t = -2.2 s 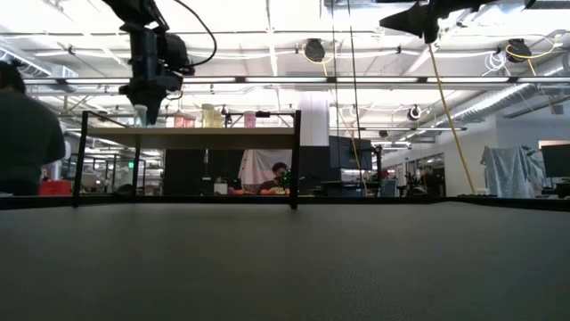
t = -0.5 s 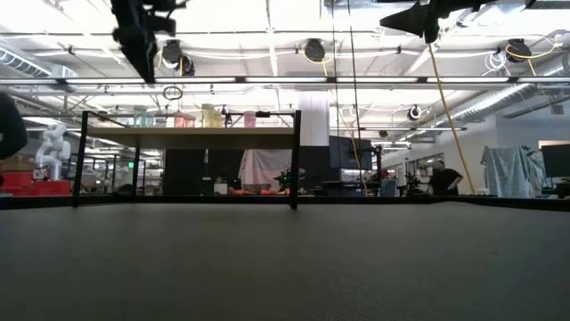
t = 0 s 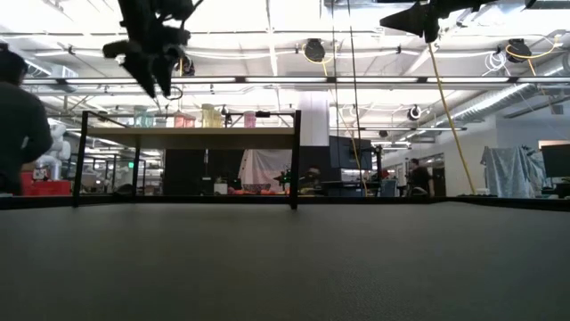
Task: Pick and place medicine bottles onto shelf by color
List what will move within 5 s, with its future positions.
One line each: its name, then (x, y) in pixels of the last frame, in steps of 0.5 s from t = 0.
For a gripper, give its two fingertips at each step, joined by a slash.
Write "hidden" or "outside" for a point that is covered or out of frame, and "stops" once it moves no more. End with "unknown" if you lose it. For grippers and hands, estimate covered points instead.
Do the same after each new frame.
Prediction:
teal medicine bottle: (140, 117) (140, 117) (140, 117) (140, 117) (140, 117) (140, 117) (139, 117) (135, 116) (124, 115) (113, 113) (93, 200)
left gripper: (153, 99)/(167, 97) (150, 121)/(168, 118) (155, 123)/(175, 119) (153, 125)/(175, 123) (151, 128)/(174, 127) (153, 129)/(175, 128) (153, 129)/(172, 128) (152, 129)/(165, 128) (154, 129)/(162, 129) (157, 129)/(159, 129) (175, 78)/(178, 78)

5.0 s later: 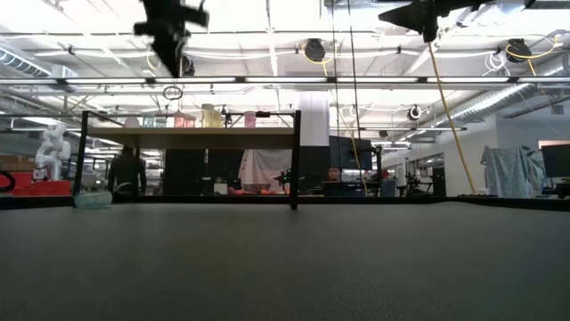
left gripper: (175, 78)/(178, 78) (158, 74)/(160, 73) (103, 119)/(126, 120) (129, 118)/(150, 117) (147, 109)/(163, 107) (163, 99)/(173, 97) (175, 90)/(181, 88) outside outside outside outside
right gripper: (378, 17)/(375, 0) (379, 24)/(377, 2) (379, 24)/(379, 0) (380, 24)/(379, 0) (374, 25)/(374, 0) (366, 26)/(368, 0) (352, 22)/(356, 0) (313, 0)/(319, 0) outside outside (305, 0)/(312, 0)

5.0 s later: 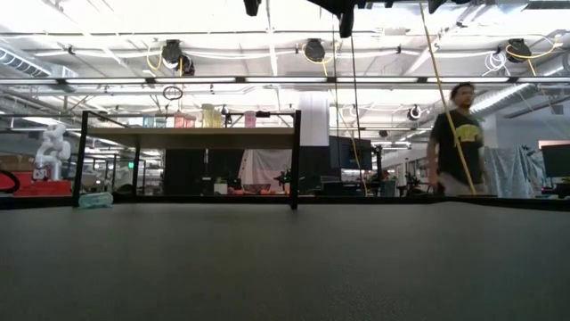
orange-red medicine bottle: hidden hidden hidden hidden hidden (240, 17) (187, 70) (175, 115) stops
left gripper: outside outside outside outside outside outside (191, 57)/(195, 53) (177, 108)/(183, 103) (177, 109)/(183, 103) (170, 75)/(180, 65) (122, 99)/(138, 84)
right gripper: (305, 0)/(312, 0) (307, 0)/(313, 0) (309, 0)/(314, 0) (312, 0)/(317, 0) (303, 1)/(306, 0) (312, 34)/(304, 8) (317, 54)/(307, 31) (319, 59)/(308, 37) (319, 59)/(308, 37) (330, 45)/(320, 20) (340, 60)/(330, 37)

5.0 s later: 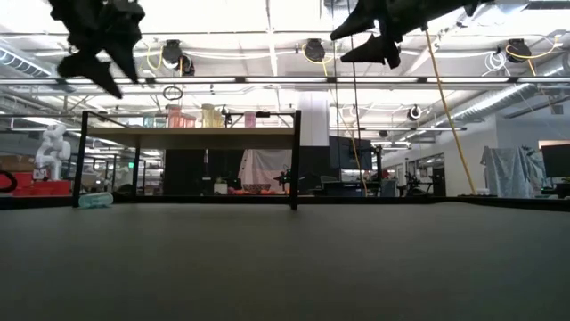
teal medicine bottle: (95, 200) (95, 200) (95, 200) (95, 200) (95, 200) (95, 200) (94, 200) (148, 166) (205, 88) (244, 0) (248, 0)
left gripper: (122, 99)/(138, 84) (75, 152)/(99, 151) (85, 171)/(121, 168) (94, 164)/(128, 163) (65, 198)/(105, 194) (76, 205)/(98, 204) (77, 209)/(96, 210) (129, 172)/(145, 167) (197, 92)/(204, 85) (252, 7)/(249, 2) (254, 8)/(252, 3)
right gripper: (340, 60)/(330, 37) (341, 61)/(332, 37) (365, 66)/(359, 47) (389, 90)/(387, 72) (402, 79)/(400, 59) (402, 78)/(399, 55) (398, 71)/(395, 47) (378, 76)/(373, 45) (348, 53)/(346, 26) (313, 13)/(319, 0) (294, 10)/(302, 0)

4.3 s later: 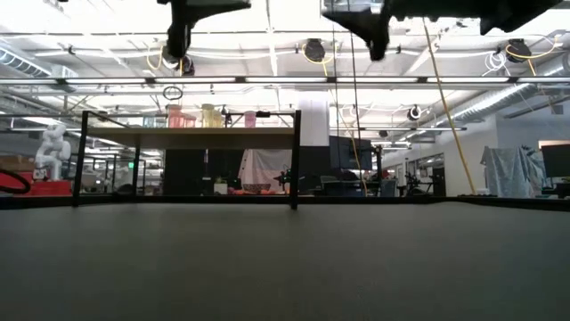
teal medicine bottle: (242, 0) (247, 0) (251, 0) (255, 0) (258, 0) (265, 1) (274, 1) (285, 23) (289, 42) (290, 59) (273, 48)
left gripper: (251, 6)/(248, 2) (253, 8)/(251, 2) (255, 9)/(253, 3) (258, 11)/(256, 4) (260, 10)/(259, 4) (267, 12)/(265, 6) (275, 13)/(275, 6) (255, 19)/(253, 15) (268, 35)/(273, 25) (290, 54)/(305, 36) (275, 41)/(286, 26)
right gripper: (321, 14)/(326, 0) (301, 12)/(309, 0) (282, 9)/(291, 0) (271, 7)/(281, 0) (271, 5)/(279, 0) (273, 1)/(277, 0) (276, 2)/(279, 0) (279, 24)/(280, 20) (281, 44)/(282, 39) (283, 62)/(283, 57) (288, 63)/(285, 53)

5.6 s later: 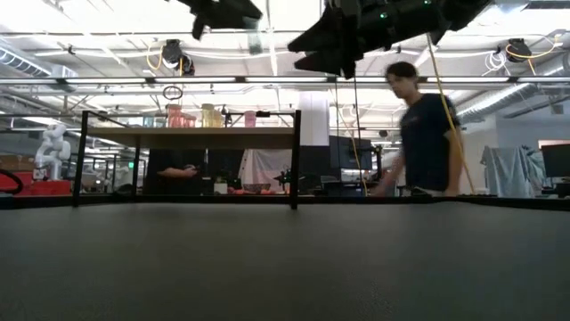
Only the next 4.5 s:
teal medicine bottle: (253, 35) (149, 42) (131, 97) (135, 105) (139, 113) stops
left gripper: (257, 26)/(263, 15) (153, 33)/(160, 28) (136, 88)/(143, 85) (136, 97)/(146, 94) (136, 105)/(149, 103) (138, 106)/(149, 98) (144, 71)/(155, 57) (167, 29)/(173, 19) (178, 26)/(177, 22) (159, 62)/(159, 58)
right gripper: (294, 65)/(288, 47) (309, 54)/(303, 36) (310, 55)/(303, 36) (310, 56)/(303, 36) (310, 56)/(303, 36) (310, 56)/(303, 37) (316, 41)/(310, 18) outside outside (419, 12)/(420, 8)

